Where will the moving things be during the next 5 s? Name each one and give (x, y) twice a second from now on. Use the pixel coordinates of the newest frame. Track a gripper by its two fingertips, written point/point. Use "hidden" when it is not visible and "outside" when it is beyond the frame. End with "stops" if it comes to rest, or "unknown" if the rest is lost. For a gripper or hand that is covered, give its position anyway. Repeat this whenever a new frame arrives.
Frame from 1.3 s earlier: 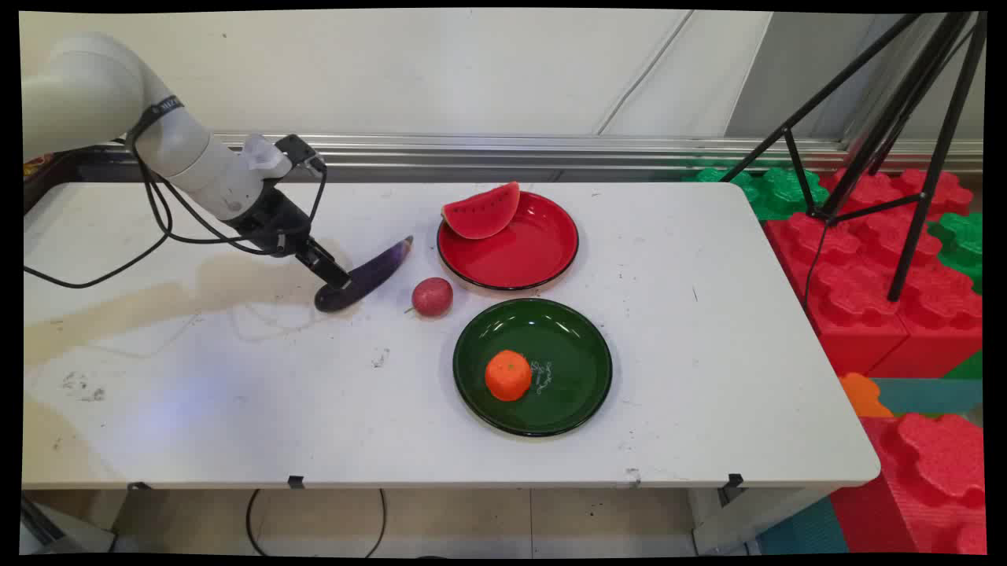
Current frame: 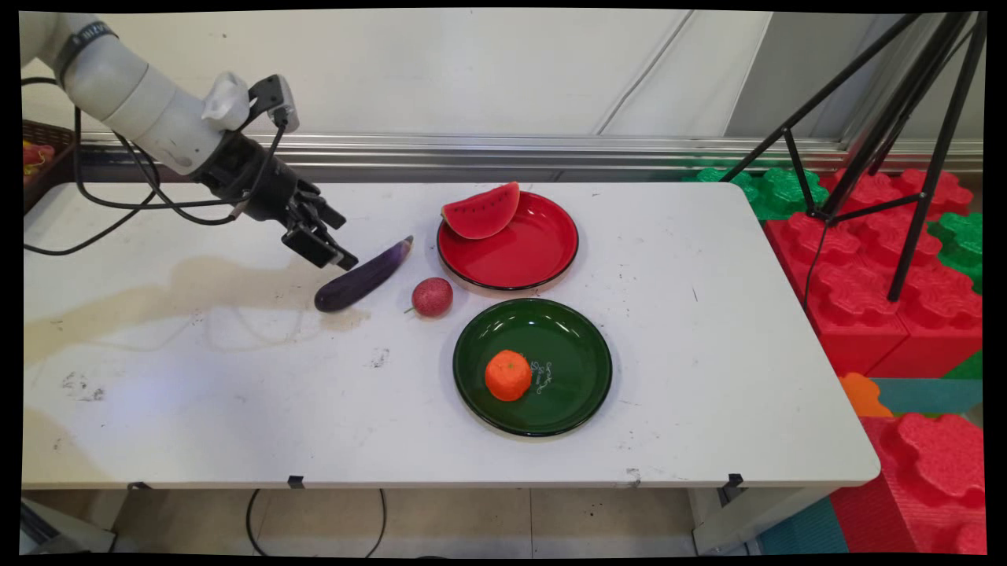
orange tangerine: (508, 376) (508, 376) (508, 376) (508, 376) (508, 376) (508, 376) (508, 376) (509, 376) (511, 375) (508, 360) (487, 340)
black robot gripper: (356, 264)/(345, 222) (385, 281)/(381, 230) (427, 315)/(431, 259) (461, 345)/(467, 290) (486, 369)/(491, 314) (492, 384)/(500, 329) (494, 397)/(507, 342) (498, 399)/(508, 351) (503, 392)/(509, 354) (500, 378)/(506, 340) (479, 359)/(486, 320)

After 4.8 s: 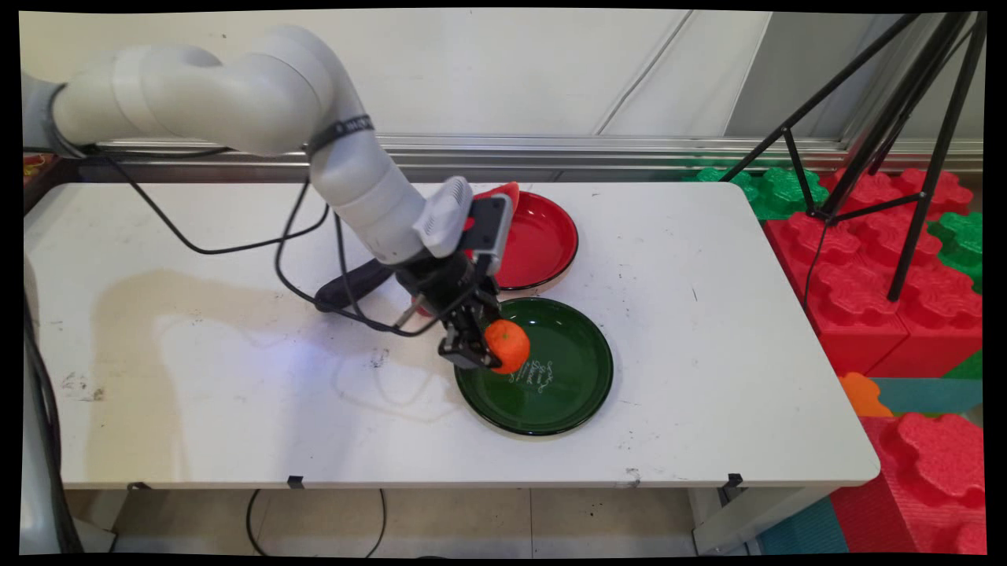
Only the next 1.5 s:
orange tangerine: (503, 346) (463, 332) (422, 318) (395, 308)
black robot gripper: (496, 365)/(502, 325) (455, 351)/(462, 311) (414, 336)/(422, 297) (387, 327)/(395, 288)

